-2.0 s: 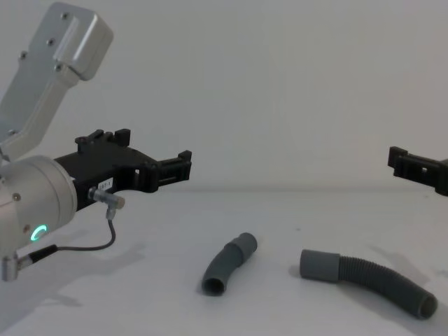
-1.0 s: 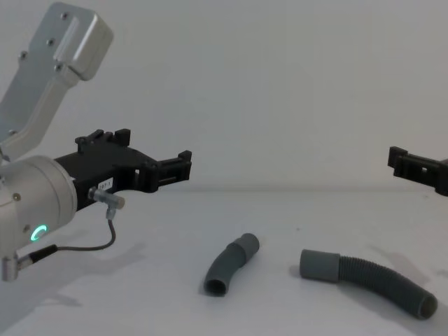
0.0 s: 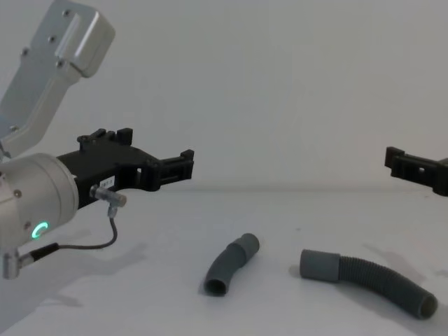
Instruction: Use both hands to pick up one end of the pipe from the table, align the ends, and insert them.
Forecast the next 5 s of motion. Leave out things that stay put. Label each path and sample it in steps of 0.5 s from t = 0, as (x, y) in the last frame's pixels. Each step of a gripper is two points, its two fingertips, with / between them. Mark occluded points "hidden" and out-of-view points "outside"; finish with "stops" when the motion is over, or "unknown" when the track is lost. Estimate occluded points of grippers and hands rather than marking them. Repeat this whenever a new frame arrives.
robot's left gripper: (131, 133)/(190, 157) (162, 139)/(219, 156) (190, 164)/(248, 171) (201, 201)/(258, 211) (204, 224)/(260, 240) (206, 228)/(259, 246) (208, 229)/(260, 249) (211, 232)/(263, 253) (209, 243)/(262, 261) (206, 249)/(259, 265) (208, 252)/(251, 265)
robot's right gripper: (389, 152)/outside (370, 162)/(423, 143) (368, 196)/(406, 168) (369, 217)/(401, 188) (365, 231)/(396, 204) (355, 254)/(386, 224) (347, 273)/(377, 242) (342, 284)/(372, 253) (340, 284)/(371, 253) (340, 282)/(371, 253) (344, 277)/(365, 257)

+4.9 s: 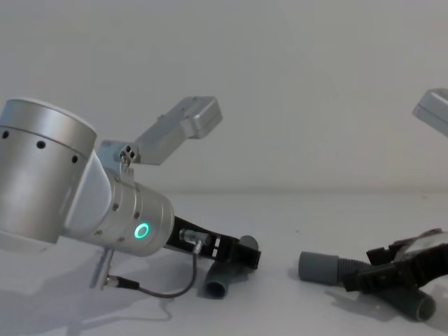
gray hose with white connector: (230, 264) (230, 262) (228, 261) (231, 248) (238, 225) (247, 206) (258, 198) (263, 191) (251, 197) (236, 203) (244, 192)
gray hose with wide socket: (368, 280) (370, 281) (369, 280) (374, 264) (384, 238) (392, 214) (393, 195) (403, 175) (421, 174) (438, 189) (429, 170)
robot's left gripper: (207, 252)/(253, 265) (210, 255)/(249, 266) (212, 257)/(246, 266) (215, 247)/(243, 257) (234, 200)/(252, 208) (247, 192)/(265, 200) (265, 181)/(283, 191) (281, 171)/(296, 187) (272, 180)/(281, 202) (258, 190)/(261, 215) (271, 175)/(275, 201)
robot's right gripper: (342, 279)/(367, 256) (352, 271)/(361, 262) (353, 270)/(361, 263) (358, 247)/(366, 240) (376, 213)/(385, 207) (382, 207)/(391, 201) (382, 186)/(391, 178) (394, 167)/(401, 156) (423, 175)/(427, 159) outside (437, 173)/(440, 153)

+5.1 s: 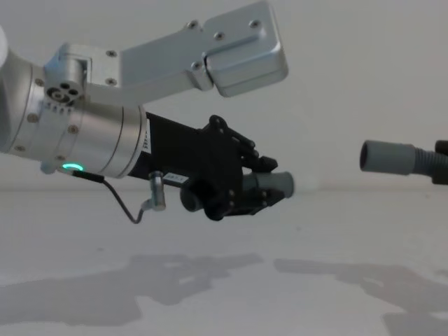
gray hose with white connector: (246, 188) (267, 162) (243, 167) (228, 165) (227, 156) (231, 149) stops
gray hose with wide socket: (426, 165) (412, 153) (421, 152) (424, 155) (422, 162) (414, 160) (399, 155) (383, 155) (377, 149) (374, 144) (373, 142)
robot's left gripper: (274, 171)/(278, 196) (293, 138)/(300, 165) (271, 146)/(275, 174) (248, 151)/(247, 182) (252, 136)/(248, 167) (255, 130)/(251, 161) stops
robot's right gripper: (432, 169)/(435, 149) (416, 156)/(420, 137) (424, 154)/(428, 135) (429, 156)/(432, 137) (426, 169)/(428, 149) (418, 164)/(420, 143) (398, 159)/(401, 137) (380, 157)/(383, 136) (371, 151)/(374, 130) (368, 145)/(372, 124) (367, 143)/(371, 122)

